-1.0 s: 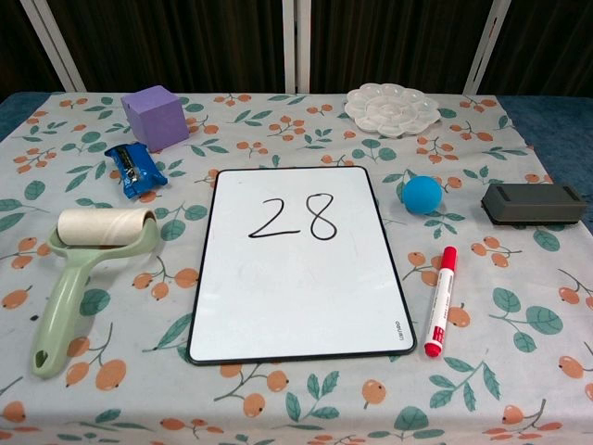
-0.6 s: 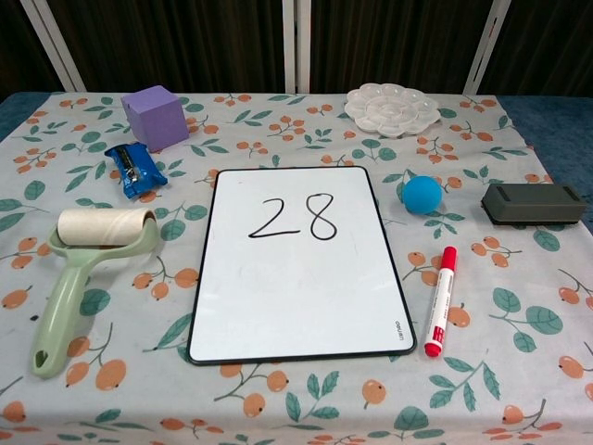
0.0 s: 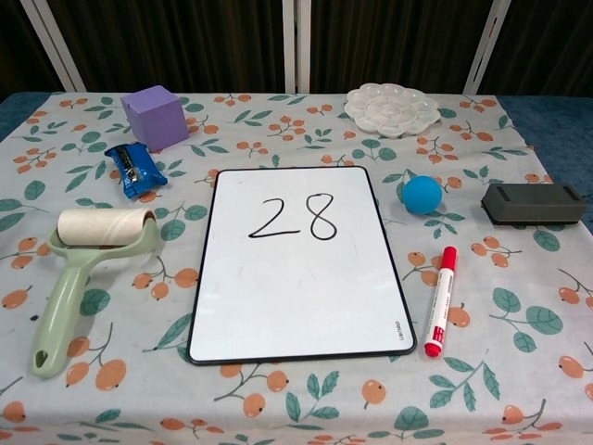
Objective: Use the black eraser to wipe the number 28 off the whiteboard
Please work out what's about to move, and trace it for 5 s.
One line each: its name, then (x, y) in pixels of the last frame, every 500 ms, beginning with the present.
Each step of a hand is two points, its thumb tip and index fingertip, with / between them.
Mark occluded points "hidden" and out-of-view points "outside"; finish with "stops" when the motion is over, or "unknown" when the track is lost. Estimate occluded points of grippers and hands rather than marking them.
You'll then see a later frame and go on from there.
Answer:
black eraser: (535, 204) (535, 204) (534, 204) (533, 206) (535, 201) (491, 183) (395, 169) (332, 221) (299, 229) (281, 194) (267, 173)
five-fingered robot hand: outside (542, 216)/(494, 150) (528, 222)/(490, 178) (526, 222)/(498, 185) (525, 216)/(501, 182) (482, 200)/(456, 162) (390, 189)/(357, 144) (323, 239)/(294, 200) (289, 246)/(261, 210) (270, 210)/(248, 177) (258, 188)/(238, 156)

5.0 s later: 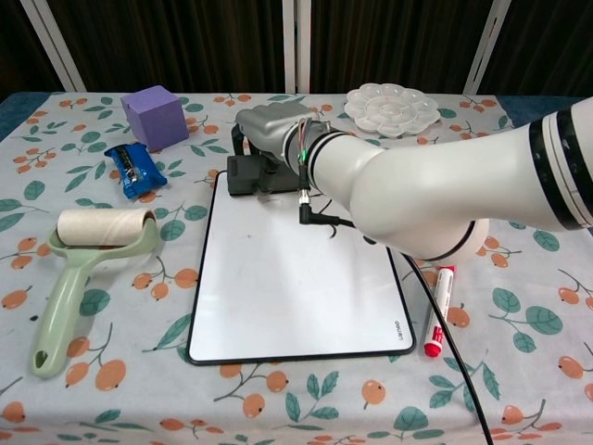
black eraser: (267, 173) (265, 217) (321, 234) (337, 206) (321, 179) (295, 182) (291, 217) (359, 221) (532, 155) (561, 208) (552, 223)
five-fingered robot hand: (258, 188)/(238, 156) (256, 233)/(229, 199) (312, 250)/(281, 217) (325, 221)/(303, 187) (308, 193)/(292, 161) (283, 196)/(267, 162) (280, 234)/(256, 197) (350, 238)/(320, 197) (530, 171)/(494, 126) (554, 224)/(525, 183) outside

